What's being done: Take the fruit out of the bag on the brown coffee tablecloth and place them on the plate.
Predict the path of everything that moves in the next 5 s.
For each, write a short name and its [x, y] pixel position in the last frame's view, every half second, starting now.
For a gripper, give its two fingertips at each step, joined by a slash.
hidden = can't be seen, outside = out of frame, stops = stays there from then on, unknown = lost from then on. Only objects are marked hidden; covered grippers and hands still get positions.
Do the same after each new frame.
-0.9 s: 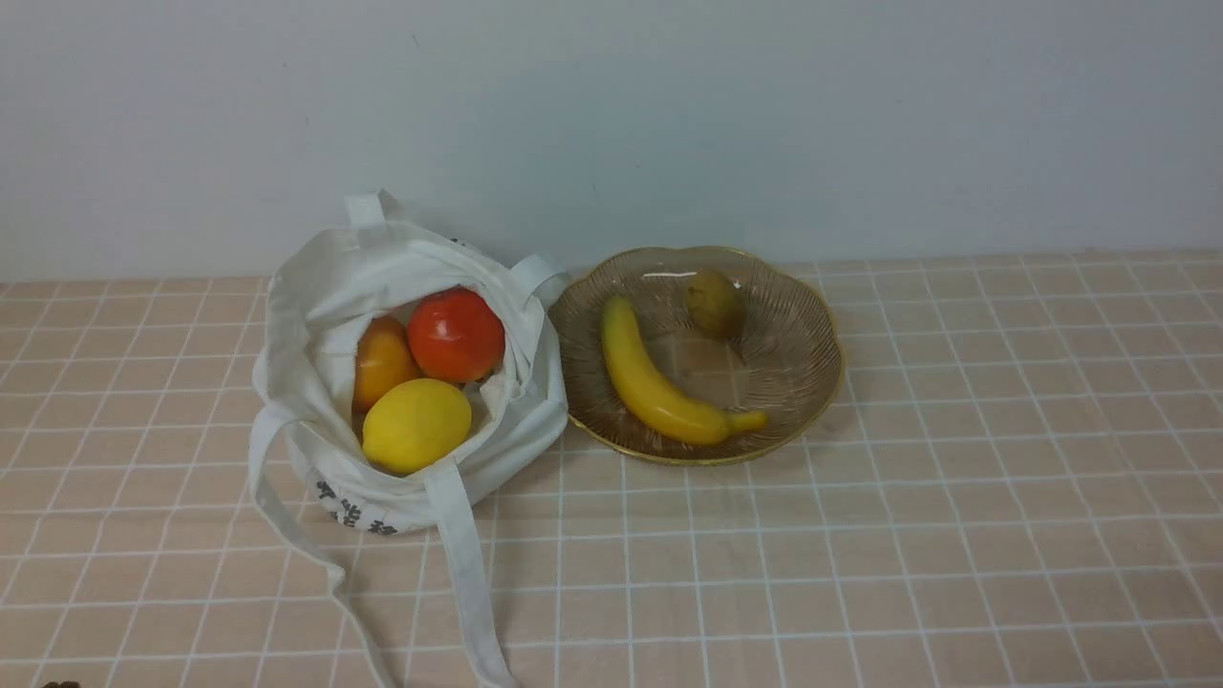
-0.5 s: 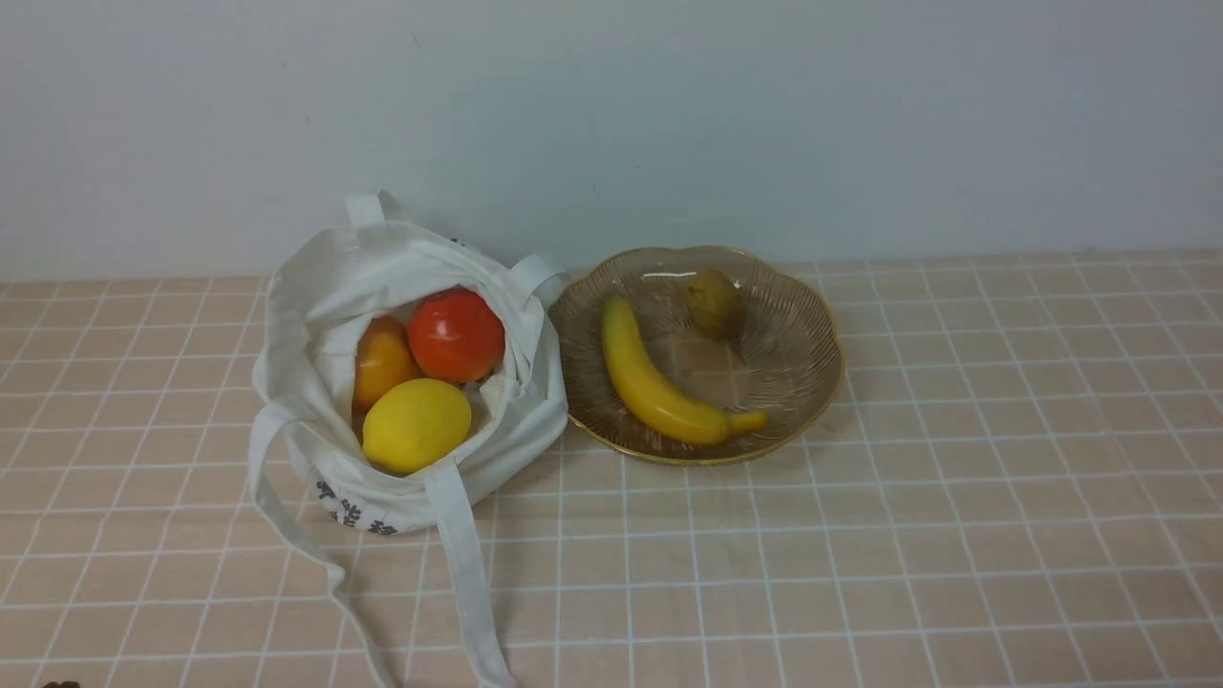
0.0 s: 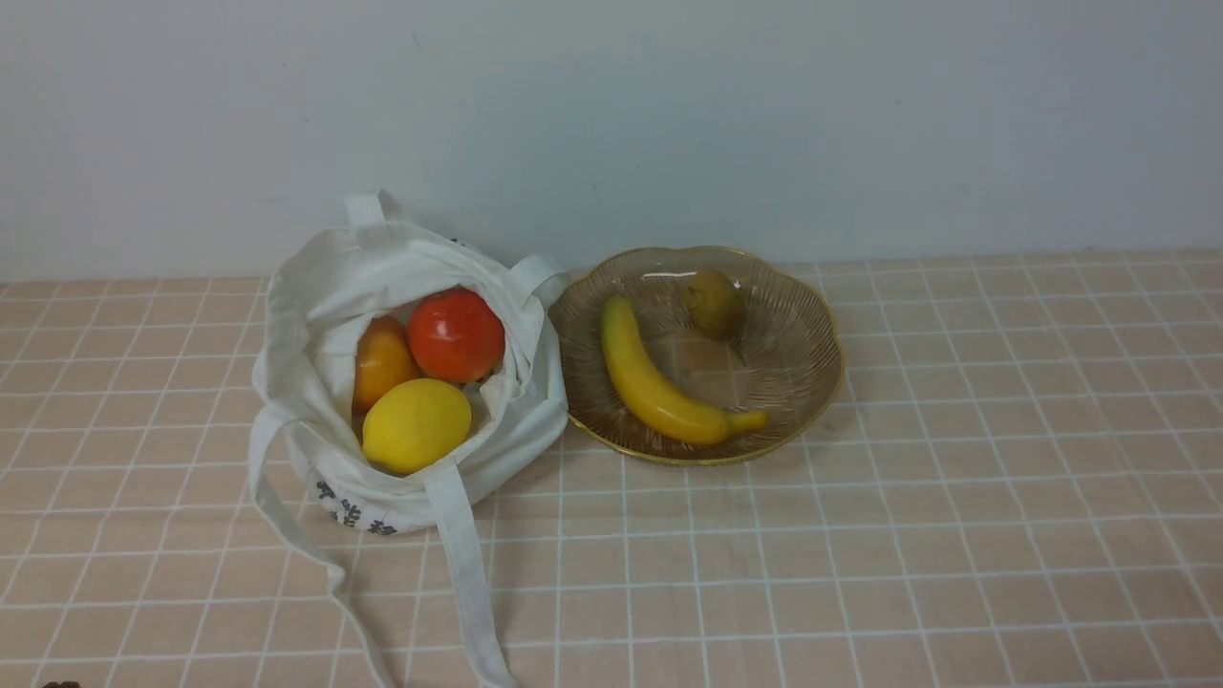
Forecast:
yellow lemon: [417, 426] [417, 426] [417, 426] [417, 426] [417, 426] [417, 426] [416, 427] [415, 431] [412, 438] [376, 352] [640, 333]
robot's left gripper: outside outside outside outside [184, 653]/[184, 653] [198, 506]/[198, 506] [370, 411]/[392, 417] [384, 394]/[468, 423] [389, 430]/[455, 456] [296, 343]/[375, 375] [607, 325]/[681, 331]

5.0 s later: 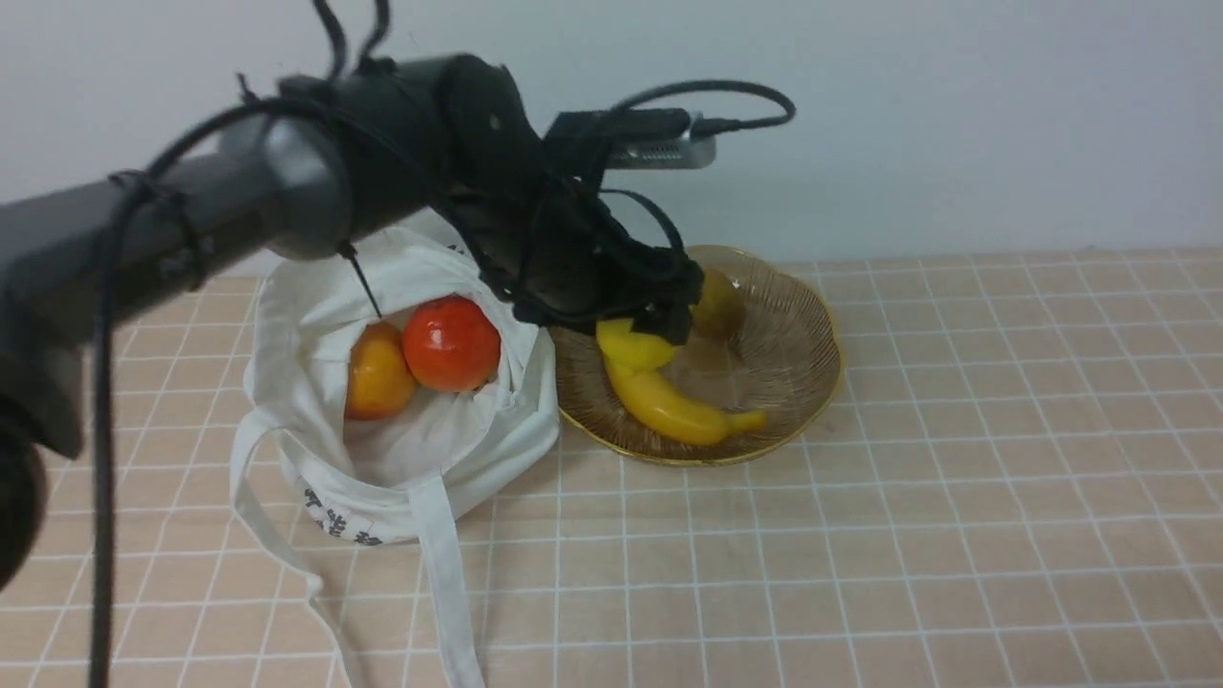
yellow lemon: [640, 333] [686, 344] [768, 348] [753, 343] [755, 348] stops
robot's left gripper: [607, 325]/[681, 331] [648, 319]/[734, 317] [644, 337]/[705, 339] [331, 209]/[331, 209] [161, 565]/[161, 565] [173, 594]/[173, 594] [166, 591]/[166, 591] [69, 665]/[69, 665] outside stops

